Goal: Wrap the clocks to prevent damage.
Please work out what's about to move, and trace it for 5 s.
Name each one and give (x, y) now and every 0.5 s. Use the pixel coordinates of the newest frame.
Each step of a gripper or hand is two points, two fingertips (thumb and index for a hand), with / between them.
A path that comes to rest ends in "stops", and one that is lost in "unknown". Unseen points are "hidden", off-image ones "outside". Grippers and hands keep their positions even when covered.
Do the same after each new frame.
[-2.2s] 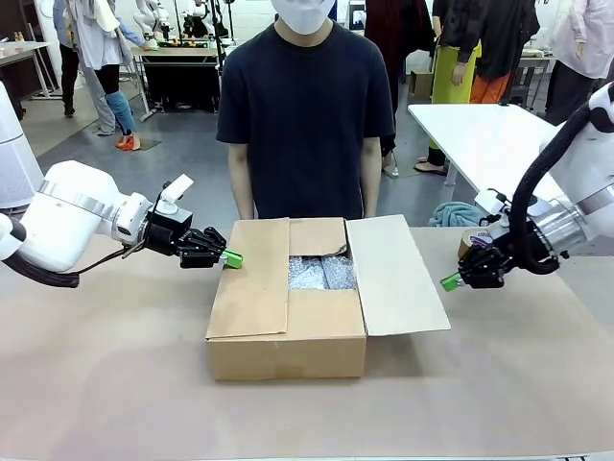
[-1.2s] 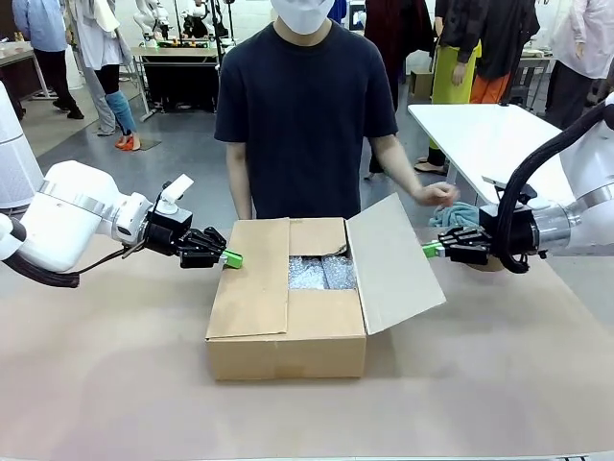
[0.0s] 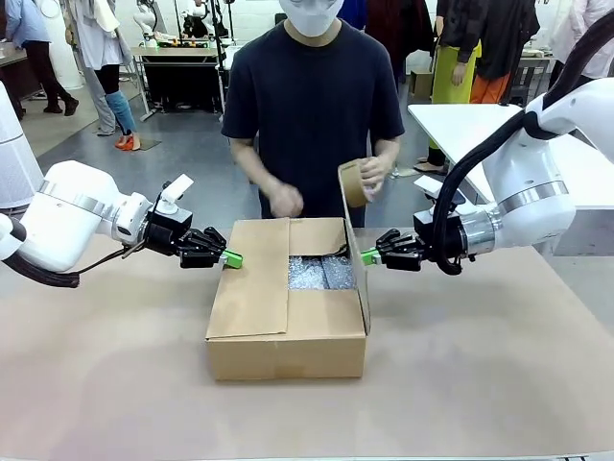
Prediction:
roll of brown tape: (354, 183) (324, 181) (311, 188) (303, 197) (297, 205) (293, 211) (290, 217) (286, 225) (285, 227) (287, 226) (290, 217)
hand on the left: (299, 206)/(295, 215) (309, 169)/(308, 176) (304, 172)/(303, 179) (295, 184)/(294, 193) (290, 212)/(287, 222) (289, 263)/(286, 274) (289, 314)/(285, 326) (292, 335)/(288, 348) (294, 343)/(288, 357) (307, 338)/(293, 353) (312, 330)/(294, 355)
hand on the right: (357, 163)/(361, 176) (329, 162)/(328, 173) (315, 164)/(317, 178) (305, 167)/(311, 184) (298, 173)/(302, 191) (293, 182)/(287, 197) (289, 192)/(272, 204) (286, 203)/(268, 214) (287, 206)/(268, 215) (289, 204)/(269, 214) (289, 193)/(272, 205)
robot's right gripper: (358, 259)/(358, 259) (335, 265)/(335, 265) stops

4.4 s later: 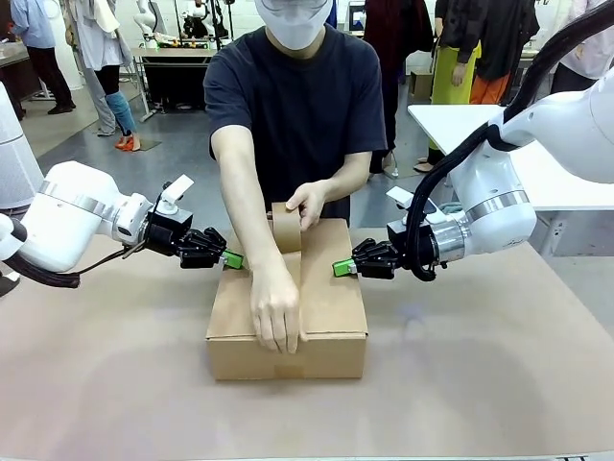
roll of brown tape: (286, 228) (289, 218) (292, 209) (291, 200) (287, 192) (291, 195) (289, 208) (291, 213) (315, 212) (376, 211) (436, 229)
hand on the left: (306, 340)/(293, 352) (311, 332)/(293, 354) (316, 324)/(294, 356) (318, 320)/(295, 357) (318, 318)/(295, 357) (318, 318)/(296, 359) (319, 308)/(298, 343) (304, 220)/(302, 245) (294, 216)/(300, 232) (291, 217)/(299, 231) outside
hand on the right: (289, 206)/(269, 216) (289, 195)/(271, 207) (290, 184)/(274, 198) (288, 176)/(274, 187) (286, 169)/(271, 176) (292, 178)/(276, 180) (289, 195)/(274, 196) (290, 201)/(276, 202) (308, 192)/(309, 202) (341, 185)/(353, 197) outside

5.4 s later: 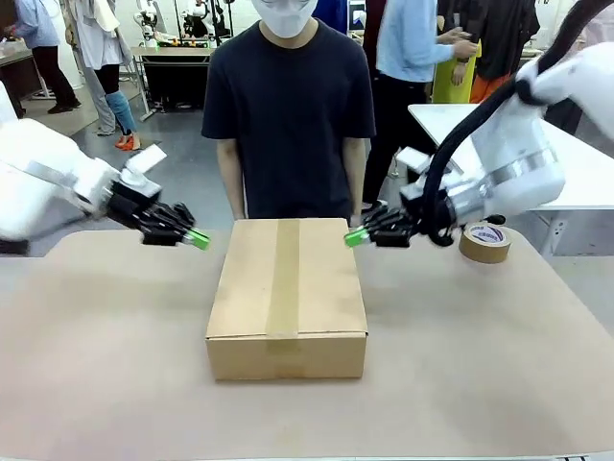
brown cardboard box: (287, 299) (287, 299) (287, 299) (287, 299) (286, 298) (276, 244) (353, 191) (425, 146) (465, 135) (501, 136) (528, 146)
hand on the left: outside outside outside (244, 206)/(227, 234) (233, 221)/(226, 248) (247, 180)/(233, 201) (285, 148)/(281, 172) (364, 130)/(384, 144) (416, 129)/(437, 139) (458, 139)/(479, 148) (489, 148)/(513, 157)
hand on the right: outside outside outside (351, 205)/(366, 236) (344, 214)/(354, 245) (338, 181)/(348, 206) (367, 145)/(374, 156) outside (410, 109)/(419, 114) outside (477, 115)/(481, 124)
robot's left gripper: (208, 245)/(208, 245) (129, 194)/(129, 194) (121, 188)/(122, 187) (123, 189)/(123, 189) (123, 189)/(123, 189) (114, 193)/(129, 183) (91, 180)/(113, 166) (91, 180)/(116, 164) (85, 178)/(114, 160) (86, 179)/(114, 161) (81, 155)/(101, 140)
robot's right gripper: (346, 241)/(346, 241) (412, 167)/(412, 167) (423, 165)/(423, 166) (423, 165)/(423, 165) (422, 164)/(422, 165) (422, 160)/(423, 168) (423, 161)/(428, 174) (429, 156)/(437, 178) (429, 161)/(439, 183) (429, 161)/(439, 182) (466, 155)/(462, 173)

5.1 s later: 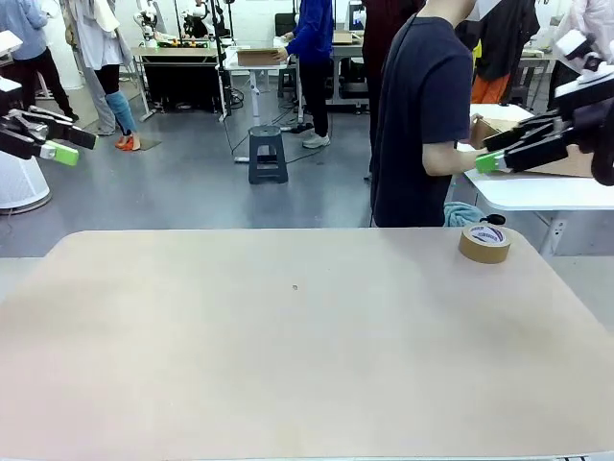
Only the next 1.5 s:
hand on the left: (494, 150)/(519, 159) (502, 159)/(526, 167) stops
robot's left gripper: (78, 158)/(97, 142) (65, 165)/(79, 150) stops
robot's right gripper: (480, 151)/(472, 168) (498, 145)/(485, 161) (502, 141)/(489, 157) (503, 141)/(489, 157)

